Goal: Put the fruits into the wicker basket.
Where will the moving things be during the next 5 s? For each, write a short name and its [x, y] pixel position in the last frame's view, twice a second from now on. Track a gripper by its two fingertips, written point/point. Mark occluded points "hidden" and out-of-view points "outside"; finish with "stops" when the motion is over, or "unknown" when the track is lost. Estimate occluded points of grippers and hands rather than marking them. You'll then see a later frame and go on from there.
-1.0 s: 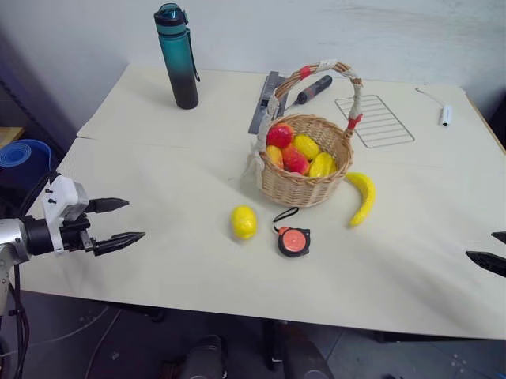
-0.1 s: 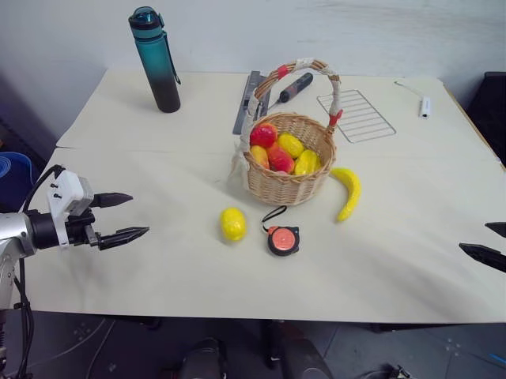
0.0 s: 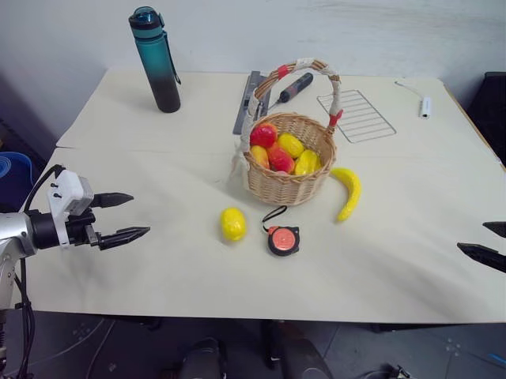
orange and black tape measure: [283, 241] [283, 241] [283, 241] [281, 243] [341, 239] [432, 236] [437, 237] [444, 243] stops
yellow lemon: [232, 223] [232, 223] [232, 223] [230, 223] [231, 224] [229, 224] [235, 224] [240, 224] [264, 190] [303, 130] [293, 150]
yellow banana: [352, 192] [352, 192] [352, 192] [349, 191] [350, 191] [347, 190] [355, 192] [362, 193] stops
wicker basket: [289, 152] [289, 152] [289, 152] [286, 151] [287, 152] [283, 152] [293, 152] [300, 151] stops
left gripper: [134, 197]/[150, 229] [155, 196]/[167, 230] [219, 202]/[217, 249] [222, 200]/[221, 246] [231, 191]/[232, 236] [240, 182]/[242, 225] [232, 195]/[219, 233] [255, 212]/[232, 242] [273, 173]/[264, 208] [299, 115]/[318, 141] [300, 113]/[323, 142]
right gripper: [456, 244]/[482, 224] [420, 230]/[439, 203] [288, 256]/[286, 218] [279, 259]/[278, 230] [329, 251]/[337, 228] [406, 239]/[427, 225] [380, 235]/[391, 197] [342, 235]/[349, 190] [340, 225]/[353, 184] [345, 206]/[368, 169] [352, 209]/[380, 181]

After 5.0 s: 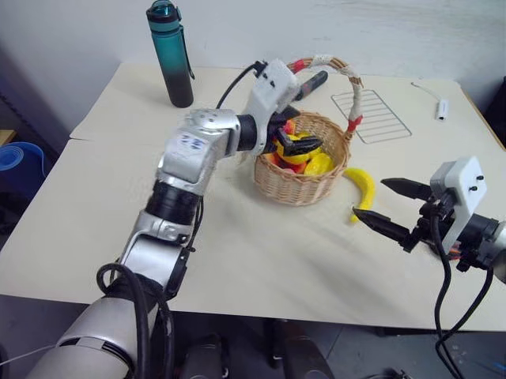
orange and black tape measure: [445, 243] hidden [440, 235] hidden [432, 235] [440, 236] hidden hidden [434, 234] hidden [435, 235]
yellow lemon: [293, 150] [279, 155] [279, 155] [264, 156] [261, 156] [266, 156] [268, 158] [259, 158] [262, 155] [327, 152] [392, 162]
yellow banana: [365, 193] [356, 190] [356, 190] [351, 192] [325, 182] [284, 133] [281, 151] [275, 151] [277, 149] [345, 149] [412, 159]
wicker basket: [303, 152] [291, 151] [291, 151] [278, 154] [274, 154] [277, 154] [280, 154] [271, 153] [274, 151] [345, 153] [413, 164]
left gripper: [300, 113]/[323, 142] [210, 193]/[211, 232] [214, 172]/[218, 216] [220, 158]/[225, 205] [223, 156]/[229, 204] [220, 152]/[228, 198] [221, 145]/[229, 192] [227, 137]/[237, 181] [231, 131]/[242, 176] [234, 130]/[244, 173] [232, 130]/[241, 171]
right gripper: [352, 209]/[380, 181] [367, 206]/[400, 193] [343, 198]/[361, 183] [345, 198]/[353, 184] [312, 184]/[328, 174] [281, 137]/[288, 124] [287, 154]/[320, 136] [315, 148]/[349, 141] [315, 143]/[325, 136] [392, 147]/[397, 139] [471, 169]/[483, 157]

